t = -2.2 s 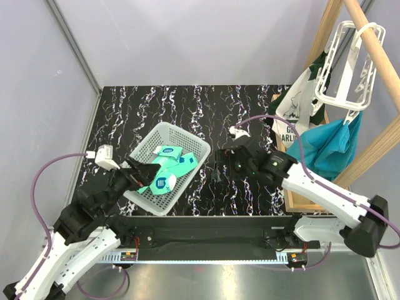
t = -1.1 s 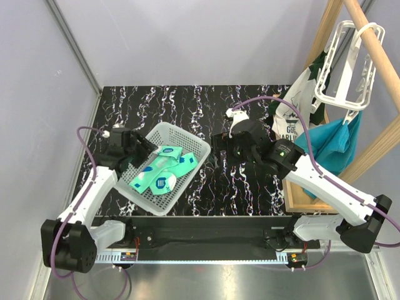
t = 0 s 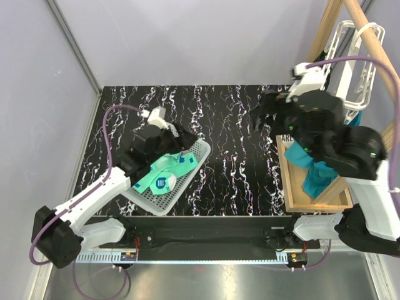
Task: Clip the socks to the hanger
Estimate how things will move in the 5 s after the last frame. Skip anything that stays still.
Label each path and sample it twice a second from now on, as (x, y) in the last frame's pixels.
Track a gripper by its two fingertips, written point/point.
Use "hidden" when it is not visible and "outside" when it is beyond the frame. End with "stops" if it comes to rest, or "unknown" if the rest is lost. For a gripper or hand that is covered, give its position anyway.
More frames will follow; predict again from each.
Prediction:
white plastic clip hanger: (350, 67) (350, 67) (350, 67) (350, 67) (350, 66) (346, 66) (342, 70) (340, 68) (340, 67) (342, 67) (345, 63)
robot's left gripper: (184, 141)/(197, 137) (263, 108)/(272, 117) (306, 105)/(312, 120) (314, 104)/(320, 117) (317, 110)/(318, 112) (308, 110)/(309, 112) (299, 108)/(301, 110) (299, 108)/(301, 110) (298, 106)/(299, 107) (297, 105)/(298, 107) (258, 118)/(266, 126)
robot's right gripper: (252, 112)/(280, 110) (280, 96)/(309, 98) (297, 111)/(324, 112) (301, 117)/(327, 116) (300, 117)/(325, 117) (295, 115)/(312, 117) (291, 103)/(308, 107) (294, 97)/(313, 103) (290, 96)/(306, 100) (298, 96)/(300, 97) (299, 96)/(299, 96)

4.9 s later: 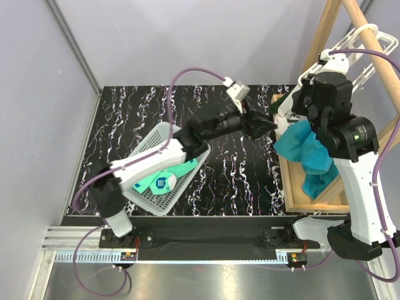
mint green patterned sock: (157, 166) (157, 166) (157, 166) (157, 166) (157, 166) (158, 164) (168, 148) (176, 134) (158, 162) (152, 170) (152, 170)
robot's left gripper: (268, 117)/(276, 125) (161, 153)/(178, 151) (135, 176)/(148, 168) (146, 161)/(157, 150) (158, 154)/(166, 145) (175, 136)/(175, 135) (174, 123)/(174, 123) (169, 106)/(169, 106) (133, 150)/(142, 146) (165, 142)/(180, 143) (173, 161)/(188, 162)

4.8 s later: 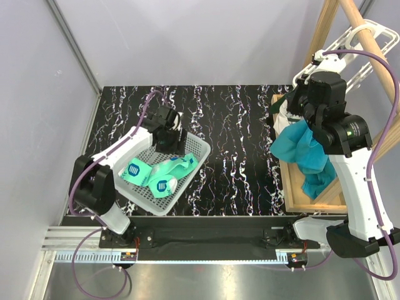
mint green patterned sock: (152, 170) (152, 170) (155, 168) (203, 139) (246, 121) (255, 119) (260, 120) (257, 119) (262, 122) (259, 122) (269, 129)
white plastic clip hanger: (346, 60) (346, 60) (346, 60) (338, 58) (330, 57) (327, 57) (325, 58) (324, 58) (325, 59) (326, 59) (329, 61)
robot's left gripper: (170, 154)/(184, 156) (177, 166)/(186, 166) (182, 158)/(182, 158) (213, 126)/(214, 126) (250, 106)/(250, 106) (252, 96)/(252, 96) (258, 101)/(258, 101) (260, 101)/(260, 101) (262, 104)/(262, 104) (262, 104)/(262, 104) (269, 108)/(269, 108)
robot's right gripper: (291, 96)/(291, 96) (291, 96)/(291, 96) (290, 96)/(290, 96) (283, 94)/(283, 94) (276, 92)/(276, 92) (276, 91)/(276, 91) (273, 89)/(273, 89) (273, 89)/(273, 89) (277, 89)/(277, 89) (278, 89)/(278, 89) (272, 91)/(281, 92)

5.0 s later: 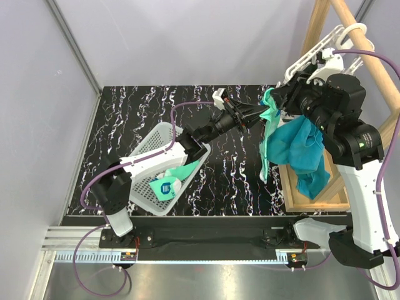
mint green patterned sock: (269, 129) (272, 135) (289, 145) (289, 143) (289, 143) (291, 149) (289, 148) (288, 149) (292, 155) (297, 160) (296, 160)
white plastic clip hanger: (329, 61) (344, 64) (347, 61) (346, 61) (345, 61) (344, 61) (346, 61) (347, 59) (348, 68) (349, 76) (350, 78)
robot's left gripper: (269, 108)/(269, 108) (277, 117)/(273, 98) (257, 132)/(265, 125) (264, 80)/(272, 86) (291, 92)/(299, 103) (307, 91)/(314, 103) (312, 96)/(317, 103) (309, 99)/(310, 101) (307, 103)/(309, 105) (312, 117)/(314, 120) (312, 115)/(315, 119)
robot's right gripper: (272, 92)/(281, 92) (264, 97)/(287, 99) (285, 111)/(308, 113) (301, 109)/(308, 110) (307, 107)/(318, 108) (307, 109)/(318, 111) (306, 111)/(318, 112) (303, 113)/(312, 114) (302, 117)/(307, 118) (326, 112)/(328, 113) (330, 110)/(335, 111)

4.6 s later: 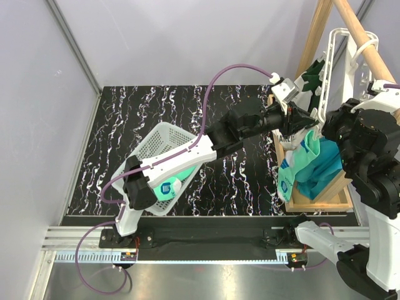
mint green patterned sock: (297, 161) (296, 160) (295, 158) (295, 159) (295, 159) (300, 163) (305, 168) (308, 169) (306, 166) stops
robot's left gripper: (312, 117)/(314, 120) (310, 112)/(317, 120) (285, 99)/(297, 111) (267, 93)/(277, 102) (249, 108)/(258, 114) (250, 109)/(256, 114) (256, 113)/(263, 123) (295, 90)/(303, 105) (319, 96)/(328, 112) (313, 111)/(322, 124) (316, 110)/(324, 125)
robot's right gripper: (329, 112)/(332, 113) (330, 108)/(336, 110) (339, 94)/(349, 97) (322, 82)/(335, 85) (282, 104)/(284, 104) (333, 112)/(335, 113) (339, 97)/(346, 100) (324, 98)/(331, 101) (325, 102)/(332, 105) (321, 104)/(329, 107) (319, 106)/(327, 109)

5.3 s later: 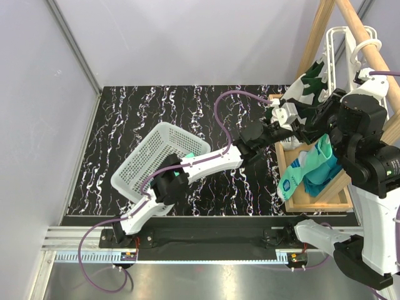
mint green patterned sock: (306, 165) (307, 165) (308, 165) (303, 165) (299, 164) (301, 164) (302, 164) (301, 161) (301, 158) (298, 158) (294, 161)
white plastic clip hanger: (355, 79) (354, 78) (352, 78) (351, 78) (351, 79) (348, 75) (344, 72) (345, 71) (351, 73) (354, 73) (355, 74)
robot's left gripper: (327, 107)/(334, 123) (328, 109)/(335, 124) (328, 113)/(334, 125) (327, 120)/(329, 124) (318, 119)/(320, 123) (317, 119)/(319, 123) (317, 119)/(319, 122) (317, 118)/(318, 122) (319, 134)/(320, 139) (278, 108)/(284, 117) (233, 104)/(242, 112)
robot's right gripper: (319, 107)/(327, 110) (317, 108)/(324, 110) (316, 108)/(324, 110) (306, 115)/(313, 117) (308, 120)/(314, 123) (317, 122)/(324, 128) (317, 117)/(325, 125) (320, 109)/(330, 117) (336, 91)/(346, 100) (297, 93)/(311, 97) (279, 133)/(287, 134)

